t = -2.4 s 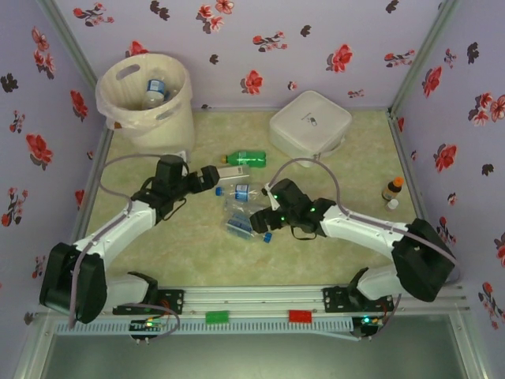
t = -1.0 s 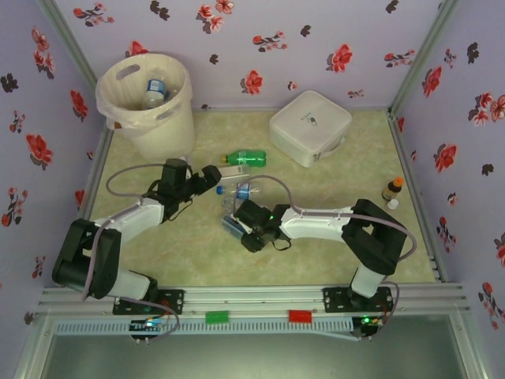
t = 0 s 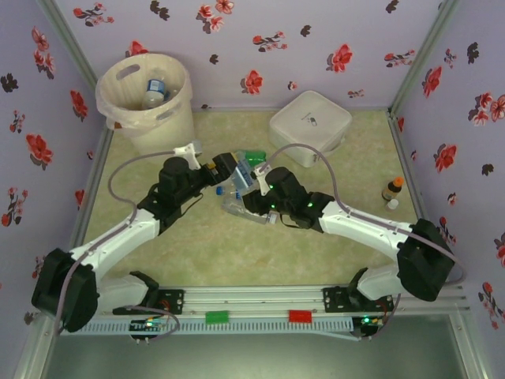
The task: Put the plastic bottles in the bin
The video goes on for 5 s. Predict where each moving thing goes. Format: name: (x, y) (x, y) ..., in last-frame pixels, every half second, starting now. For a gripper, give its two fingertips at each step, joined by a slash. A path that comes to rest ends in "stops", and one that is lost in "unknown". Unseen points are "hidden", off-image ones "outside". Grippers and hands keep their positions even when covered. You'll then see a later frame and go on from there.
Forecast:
clear bottle with pale blue label: (244, 176) (223, 147) (202, 117) (181, 88) hidden hidden hidden (129, 104) stops
clear unlabelled bottle with white cap: (248, 211) (248, 211) (248, 211) (248, 211) (248, 211) (248, 211) (248, 211) (247, 211) (244, 211) (242, 205) (250, 190)
robot's left gripper: (218, 165)/(235, 156) (235, 163)/(246, 158) (232, 148)/(239, 145) (169, 72)/(179, 68) (125, 53)/(137, 49) (127, 78)/(153, 68) (149, 90)/(176, 81) (192, 168)/(214, 160) (191, 182)/(211, 170) (192, 174)/(210, 162) (213, 166)/(231, 156)
robot's right gripper: (246, 197)/(254, 192) (242, 195)/(250, 191) (236, 193)/(256, 183) (254, 192)/(280, 182) (257, 199)/(283, 189) (259, 199)/(285, 190) (259, 208)/(282, 193) (253, 219)/(273, 202) (251, 224)/(261, 216) (249, 216)/(259, 208) (255, 197)/(267, 192)

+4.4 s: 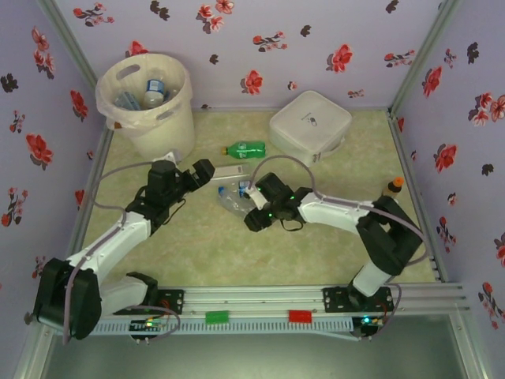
clear unlabelled bottle with white cap: (241, 208) (249, 193) (256, 178) (251, 174) (226, 142) (177, 86) (146, 67) (148, 84) (146, 90) stops
robot's left gripper: (191, 177)/(210, 164) (207, 167)/(225, 156) (235, 167)/(253, 159) (247, 159)/(256, 154) (227, 137)/(234, 132) (162, 55)/(172, 50) (120, 48)/(130, 41) (121, 68)/(143, 50) (92, 70)/(121, 55) (166, 168)/(185, 156) (187, 183)/(204, 170)
robot's right gripper: (250, 222)/(260, 214) (255, 200)/(266, 194) (256, 192)/(268, 187) (249, 187)/(260, 182) (250, 176)/(274, 166) (257, 178)/(282, 169) (263, 180)/(289, 170) (266, 186)/(291, 176) (252, 186)/(276, 175) (233, 186)/(253, 173) (239, 204)/(258, 192)

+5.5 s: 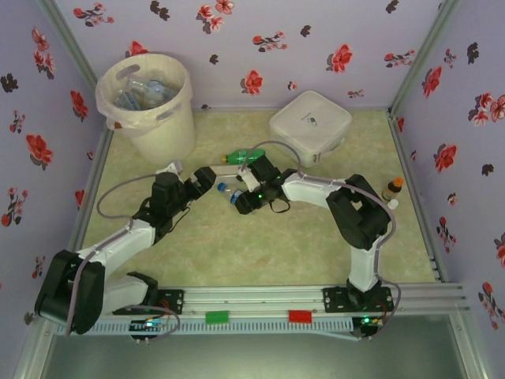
clear unlabelled bottle with white cap: (146, 89) (146, 89) (146, 89) (146, 89) (146, 89) hidden hidden (146, 93) (142, 99) stops
small bottle with blue label and cap: (237, 197) (244, 201) (256, 183) (256, 175) (243, 158) (197, 77) (178, 72) (161, 68) (171, 75) stops
robot's left gripper: (197, 185)/(213, 172) (210, 181)/(225, 167) (237, 177)/(253, 165) (250, 175)/(263, 166) (242, 161)/(251, 155) (192, 68)/(205, 64) (155, 49)/(169, 44) (147, 66)/(162, 57) (136, 75)/(159, 58) (126, 93)/(153, 78) (176, 187)/(196, 174)
robot's right gripper: (240, 207)/(252, 200) (247, 213)/(259, 207) (257, 196)/(270, 191) (255, 188)/(268, 183) (249, 187)/(271, 179) (256, 185)/(279, 178) (259, 188)/(284, 181) (267, 184)/(293, 177) (268, 186)/(295, 178) (255, 191)/(279, 181) (225, 175)/(247, 164)

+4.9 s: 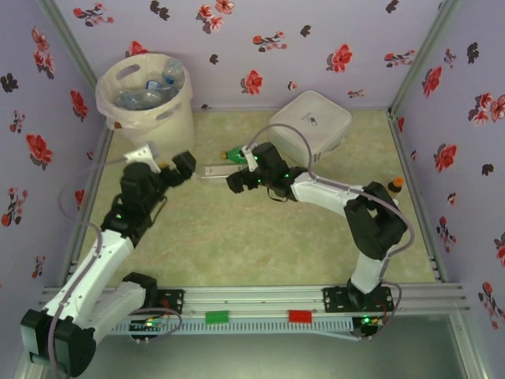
square clear bottle with white label: (222, 174) (222, 174) (219, 174) (220, 173) (223, 173) (229, 163) (223, 163) (214, 154) (162, 89) (130, 68) (128, 70)
robot's left gripper: (167, 163)/(189, 152) (171, 194)/(188, 178) (172, 198)/(187, 181) (174, 200)/(189, 182) (179, 192)/(193, 175) (210, 177)/(224, 163) (220, 171)/(231, 162) (216, 163)/(224, 156) (155, 87)/(167, 81) (111, 56)/(123, 48) (136, 72)/(146, 61)
robot's right gripper: (232, 179)/(254, 167) (221, 172)/(240, 161) (225, 189)/(244, 177) (224, 187)/(236, 179) (231, 192)/(241, 185) (233, 184)/(245, 180) (229, 187)/(238, 183) (224, 190)/(242, 180) (239, 179)/(262, 170) (245, 183)/(270, 174) (247, 184)/(272, 175)

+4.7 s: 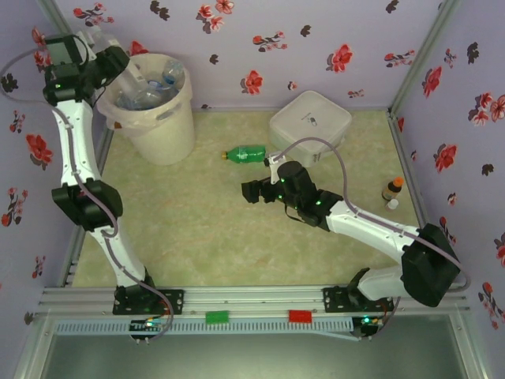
square clear bottle with white label: (121, 66) (133, 73) (145, 81) stops
green bottle with yellow cap: (245, 154) (245, 154) (245, 154) (244, 153) (242, 151) (238, 146) (235, 143) (245, 154) (259, 166) (268, 169) (271, 171)
robot's left gripper: (116, 66)/(125, 57) (135, 78)/(151, 59) (115, 73)/(136, 55) (173, 141)/(192, 130) (195, 194)/(215, 183) (195, 186)/(216, 175) (188, 185)/(209, 173) (188, 184)/(209, 172) (210, 175)/(229, 163) (246, 163)/(264, 153) (268, 163)/(282, 154)
robot's right gripper: (246, 183)/(271, 174) (248, 183)/(273, 174) (249, 170)/(275, 161) (238, 160)/(263, 153) (234, 160)/(257, 153) (232, 151)/(256, 150) (229, 146)/(245, 151) (237, 158)/(249, 160) (256, 178)/(269, 177) (266, 178)/(278, 175) (267, 184)/(279, 180)

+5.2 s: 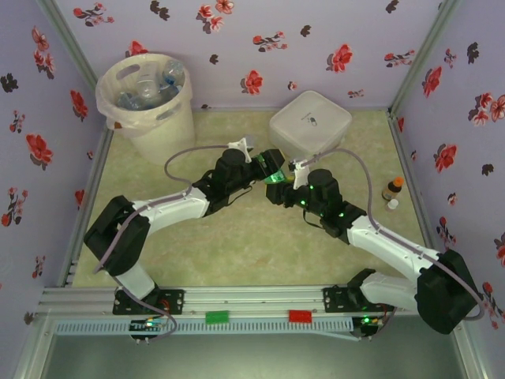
green bottle with yellow cap: (273, 172) (270, 173) (212, 135) (153, 97) (108, 70) (115, 85) stops
robot's left gripper: (269, 163)/(283, 155) (268, 161)/(279, 156) (215, 123)/(229, 117) (117, 40)/(136, 33) (81, 56)/(98, 47) (94, 78)/(117, 61) (87, 74)/(113, 59) (133, 147)/(160, 138) (132, 183)/(160, 176) (144, 176)/(172, 174) (137, 190)/(165, 187)
robot's right gripper: (267, 185)/(279, 181) (264, 187)/(280, 180) (271, 179)/(295, 170) (293, 175)/(321, 170) (302, 176)/(331, 174) (305, 176)/(335, 174) (325, 170)/(355, 172) (345, 179)/(372, 187) (347, 175)/(374, 183) (349, 172)/(375, 180) (349, 171)/(375, 180)

